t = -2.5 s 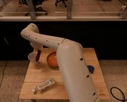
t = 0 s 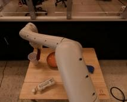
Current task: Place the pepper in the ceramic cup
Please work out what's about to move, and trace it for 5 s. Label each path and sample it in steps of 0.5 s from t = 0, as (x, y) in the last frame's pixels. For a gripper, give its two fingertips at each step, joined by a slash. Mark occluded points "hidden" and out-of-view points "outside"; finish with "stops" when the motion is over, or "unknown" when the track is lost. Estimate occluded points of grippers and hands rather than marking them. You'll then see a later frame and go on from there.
dark red pepper: (38, 54) (37, 52) (36, 50) (33, 49) (32, 50) (32, 51) (32, 53) (33, 54) (33, 55) (34, 56) (34, 57)
robot's right gripper: (40, 49)/(39, 49) (39, 47)/(38, 47) (37, 45)/(36, 45) (34, 44)/(33, 44) (32, 44)/(31, 44) (32, 46)/(31, 46) (33, 47)/(32, 47) (34, 49)/(33, 49) (34, 50)/(33, 50) (36, 50)/(32, 50) (39, 50)/(29, 50)

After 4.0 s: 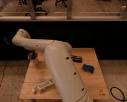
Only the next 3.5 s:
dark red pepper: (33, 55) (34, 56) (34, 57) (34, 58) stops
robot's right gripper: (34, 50)/(33, 50) (36, 50)/(32, 50) (39, 50)/(29, 50) (40, 49)/(28, 50) (41, 49)/(28, 49) (43, 48)/(31, 47) (45, 48)/(33, 46) (46, 48)/(35, 45)

